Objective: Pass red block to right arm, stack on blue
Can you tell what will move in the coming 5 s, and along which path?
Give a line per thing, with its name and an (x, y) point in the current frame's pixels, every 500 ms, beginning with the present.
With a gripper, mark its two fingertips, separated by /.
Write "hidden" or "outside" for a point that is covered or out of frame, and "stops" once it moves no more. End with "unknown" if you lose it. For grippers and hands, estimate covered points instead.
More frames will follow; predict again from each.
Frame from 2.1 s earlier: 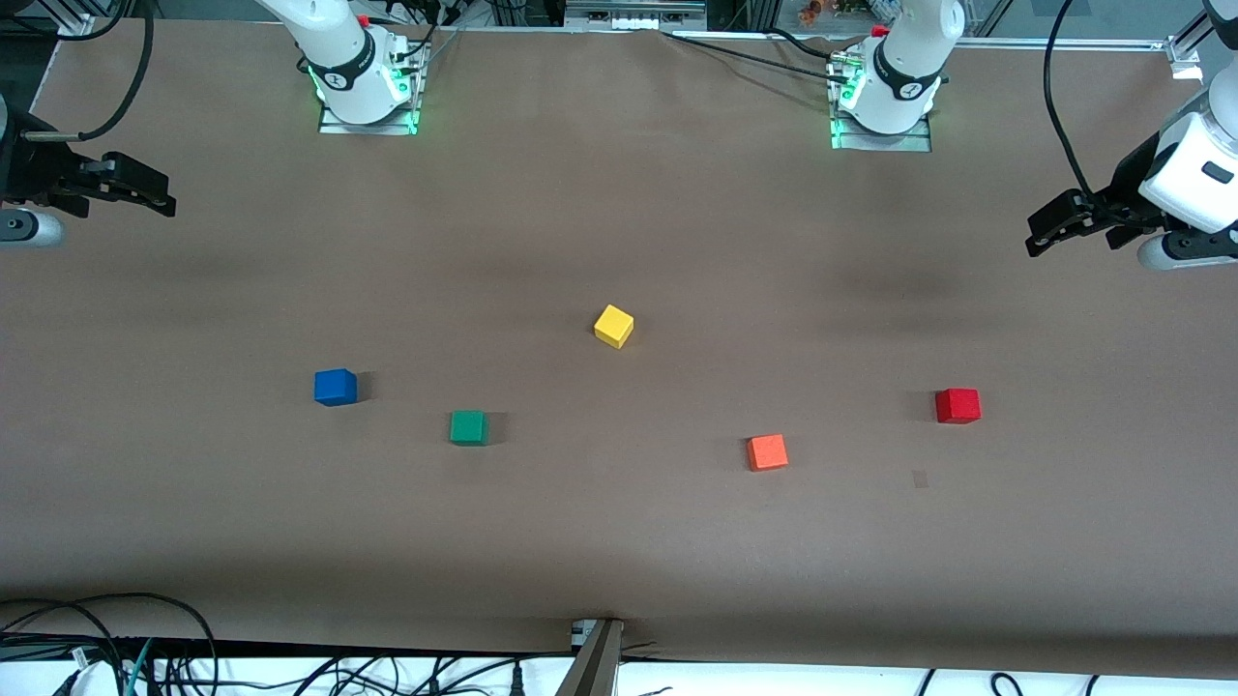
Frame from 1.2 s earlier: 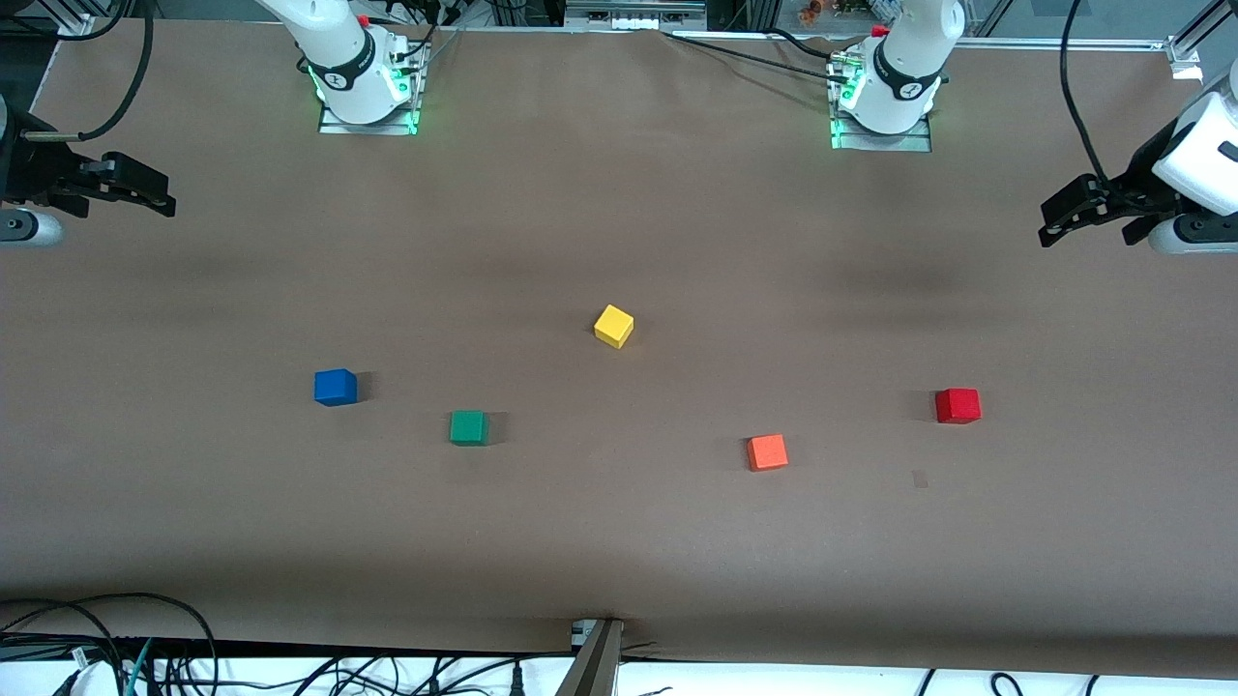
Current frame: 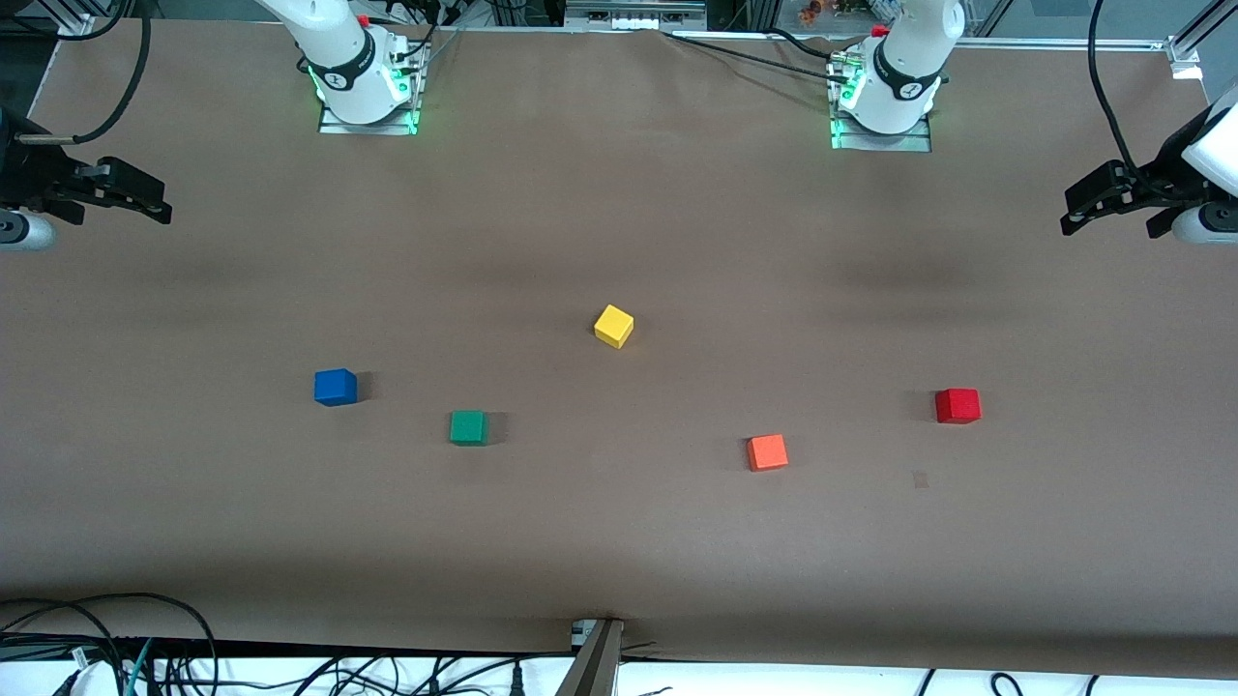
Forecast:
robot's left gripper: (1066, 227)/(1145, 230) (1068, 218)/(1146, 220) (1075, 215)/(1155, 217) (1127, 198)/(1207, 214) (1192, 221)/outside (1189, 249)/(1220, 304) (1129, 293)/(1143, 350) (1071, 330)/(1080, 384) (1034, 351)/(1043, 404) (1011, 371)/(1022, 421) (983, 383)/(993, 432)

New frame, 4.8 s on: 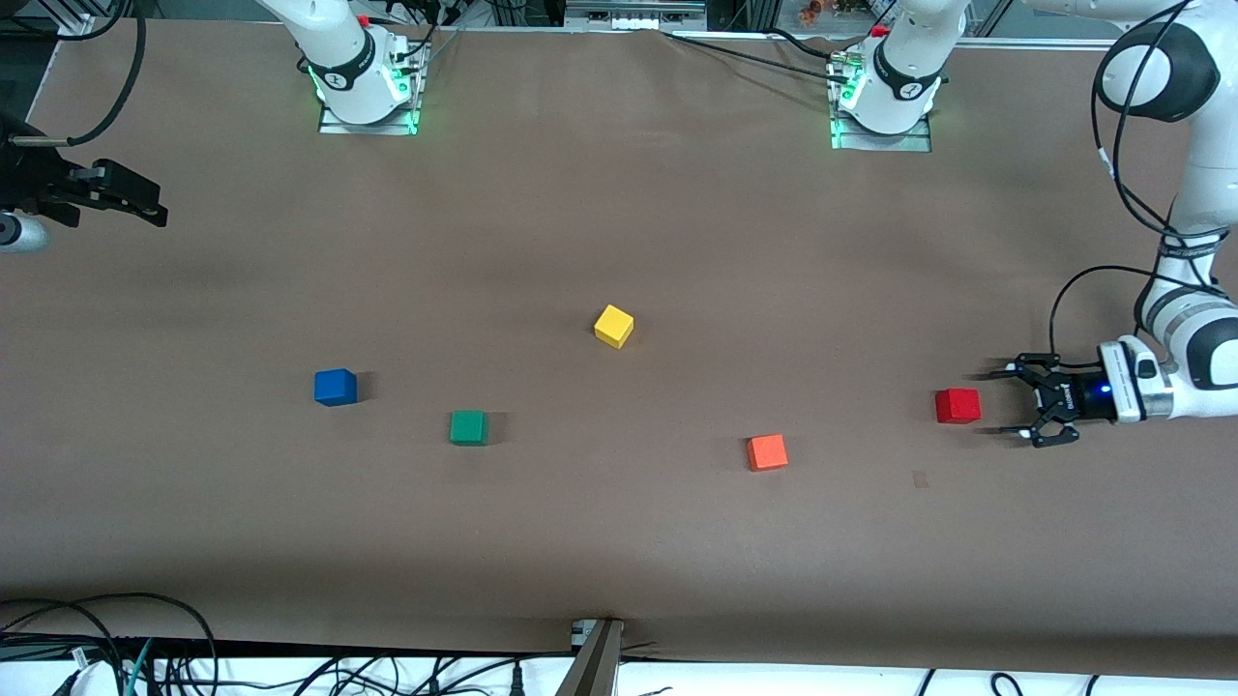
red block: (957, 406) (957, 406) (957, 406) (957, 406) (949, 413) (906, 423) (840, 438) (728, 467) (643, 462) (580, 436) (518, 410)
robot's left gripper: (991, 380)/(1002, 430) (983, 385)/(994, 434) (965, 385)/(973, 433) (960, 389)/(967, 429) (951, 402)/(957, 431) (912, 414)/(915, 446) (837, 419)/(834, 455) (737, 451)/(739, 492) (601, 438)/(609, 477) (551, 411)/(559, 450) (516, 385)/(524, 424)
robot's right gripper: (80, 219)/(160, 219) (80, 219)/(160, 219) (80, 219)/(160, 219) (80, 219)/(160, 219) (80, 219)/(160, 219) (108, 231)/(185, 229) (189, 254)/(250, 247) (290, 283)/(327, 274) (385, 332)/(394, 332) (434, 386)/(443, 390) (479, 410)/(490, 419)

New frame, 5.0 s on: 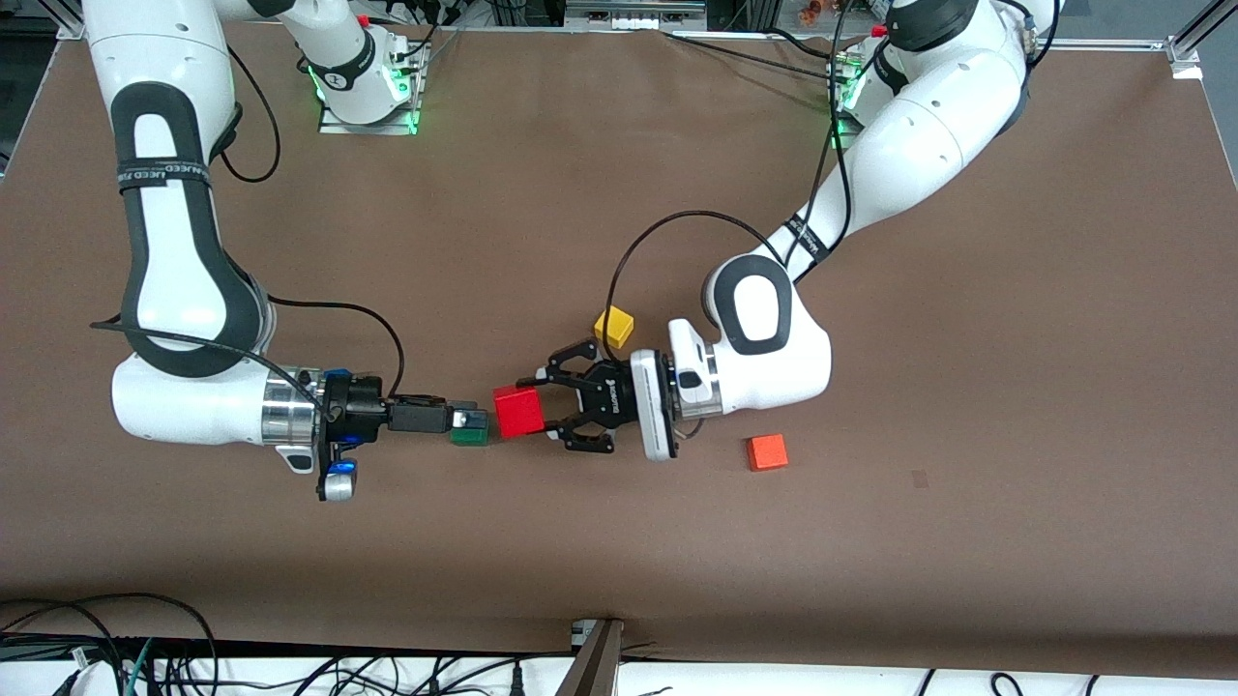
red block: (518, 410) (513, 409) (508, 408) (505, 408) (501, 409) (490, 410) (442, 408) (378, 399) (333, 380) (308, 361) (302, 367)
robot's left gripper: (517, 386)/(525, 425) (502, 381)/(511, 420) (504, 384)/(514, 424) (504, 385)/(514, 424) (504, 383)/(515, 426) (553, 406)/(573, 475) (655, 439)/(672, 511) (804, 427)/(810, 499) (912, 404)/(911, 470) (1059, 398)/(1070, 462) (1200, 334)/(1236, 406)
robot's right gripper: (478, 410)/(489, 419) (492, 409)/(503, 423) (511, 413)/(520, 423) (512, 414)/(520, 423) (511, 414)/(519, 424) (504, 418)/(512, 427) (448, 425)/(471, 426) (358, 410)/(390, 405) (324, 391)/(357, 386) (289, 373)/(322, 368) (290, 385)/(323, 379)

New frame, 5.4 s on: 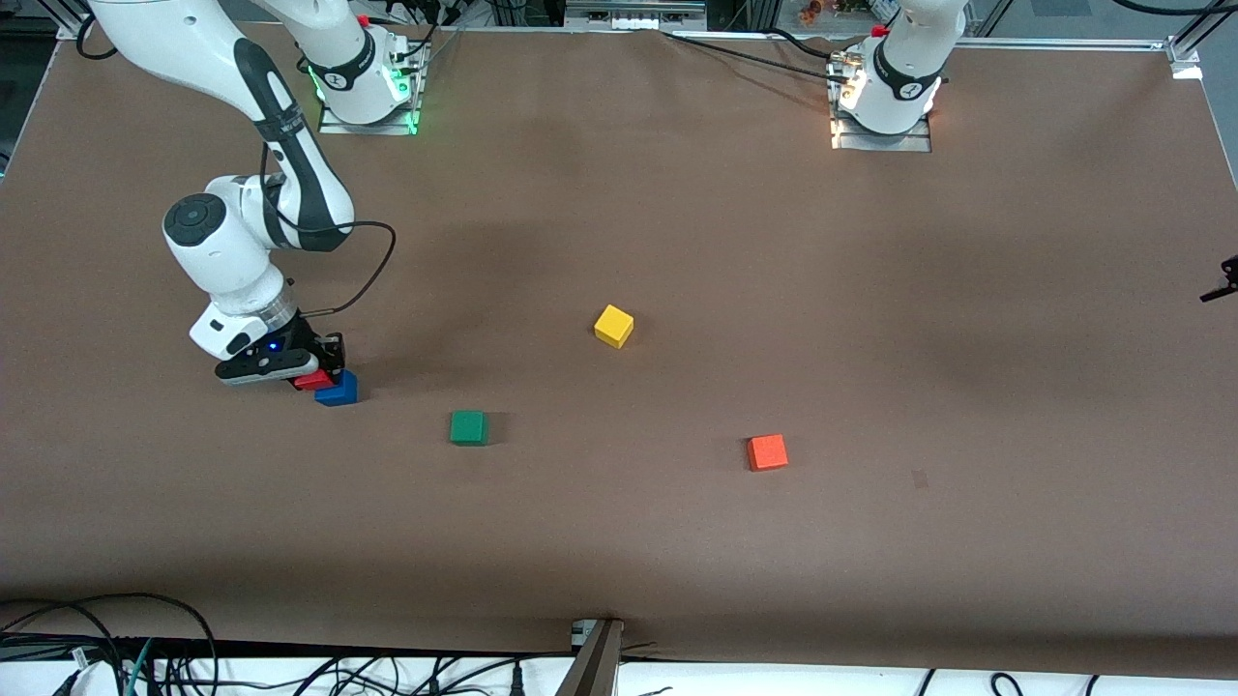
robot's left gripper: (1210, 299)/outside (1200, 270)/outside (1219, 266)/outside (1203, 259)/outside (1162, 252)/outside (1081, 227)/(1168, 257) (1059, 226)/(1144, 235) (1049, 224)/(1133, 228) (1048, 227)/(1132, 231) stops
robot's right gripper: (302, 387)/(334, 382) (314, 387)/(347, 382) (312, 387)/(344, 382) (309, 388)/(341, 383) (309, 390)/(341, 385) (308, 390)/(340, 385) (293, 396)/(343, 388) (272, 387)/(329, 379) (225, 348)/(288, 338) (137, 280)/(212, 271) (88, 229)/(166, 221)

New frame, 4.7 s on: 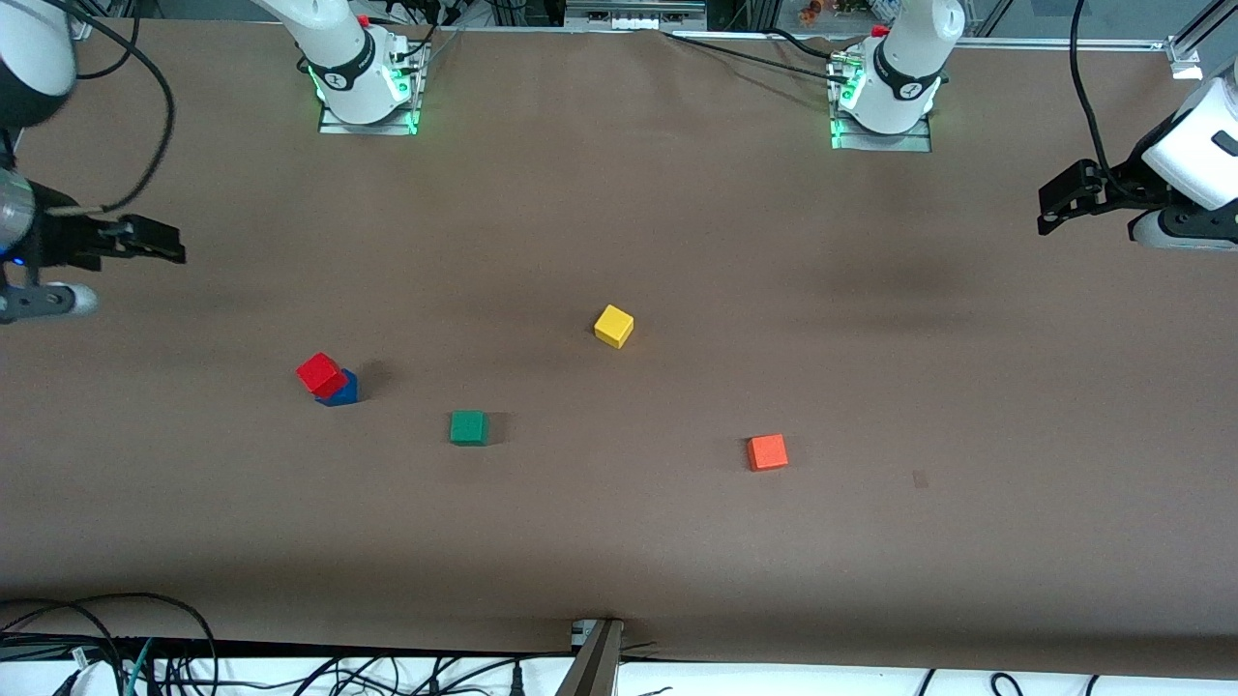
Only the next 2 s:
robot's right gripper: (104, 263)/(181, 256) (68, 216)/(148, 209) (47, 172)/(129, 165) (59, 163)/(140, 155) (58, 173)/(139, 166)

